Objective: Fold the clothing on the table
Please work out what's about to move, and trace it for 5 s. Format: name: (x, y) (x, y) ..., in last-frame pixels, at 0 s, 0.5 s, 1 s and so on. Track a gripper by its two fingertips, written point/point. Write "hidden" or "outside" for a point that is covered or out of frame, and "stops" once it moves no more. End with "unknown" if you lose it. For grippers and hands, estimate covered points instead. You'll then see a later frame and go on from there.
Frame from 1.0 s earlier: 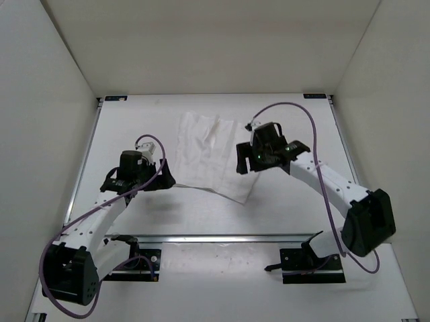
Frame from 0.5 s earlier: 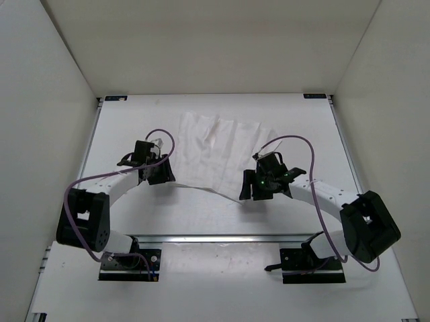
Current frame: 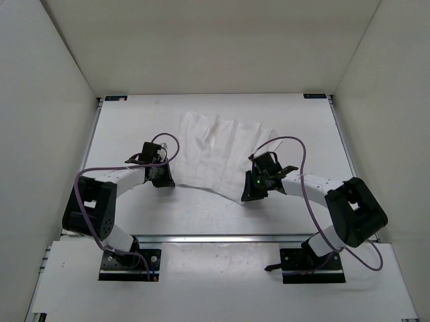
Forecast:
white pleated skirt: (222, 154) (228, 110) (214, 143) (213, 153) (215, 154) (212, 100) (216, 146) (216, 173) (220, 172) (222, 163) (220, 157)
left gripper: (175, 186)/(173, 184) (179, 87)/(178, 85) (178, 167)/(176, 165) (174, 161)/(173, 159) (172, 122)/(171, 120) (167, 95)/(166, 93) (182, 170)/(181, 168) (179, 200)/(177, 198) (179, 181)/(178, 179) (176, 157)/(178, 153) (169, 157)/(177, 149)
right gripper: (242, 201)/(244, 201) (238, 90)/(239, 92) (248, 166)/(250, 167) (253, 159)/(255, 161) (251, 120)/(252, 122) (253, 85)/(254, 88) (256, 169)/(258, 170) (258, 201)/(260, 203) (261, 182)/(262, 184) (261, 151)/(266, 155) (259, 146)/(271, 154)

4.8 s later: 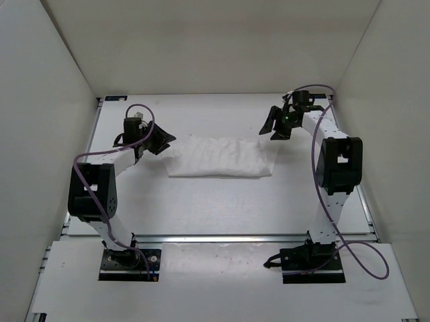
white pleated skirt: (220, 157) (220, 157) (220, 157) (222, 153) (217, 153) (209, 155) (206, 155) (205, 156) stops
left gripper: (169, 146)/(176, 138) (169, 172)/(178, 164) (171, 176)/(180, 168) (183, 175)/(186, 172) (187, 175)/(188, 173) (187, 175)/(188, 173) (186, 175)/(187, 173) (183, 176)/(184, 173) (182, 176)/(183, 172) (181, 180)/(185, 175) (180, 182)/(168, 170)
right gripper: (259, 134)/(271, 140) (260, 162)/(271, 172) (259, 164)/(268, 177) (266, 141)/(269, 145) (236, 142)/(238, 143) (194, 156)/(196, 157) (186, 161)/(190, 162) (186, 166)/(195, 165) (189, 174)/(195, 174) (189, 168)/(191, 170) (203, 153)/(205, 155)

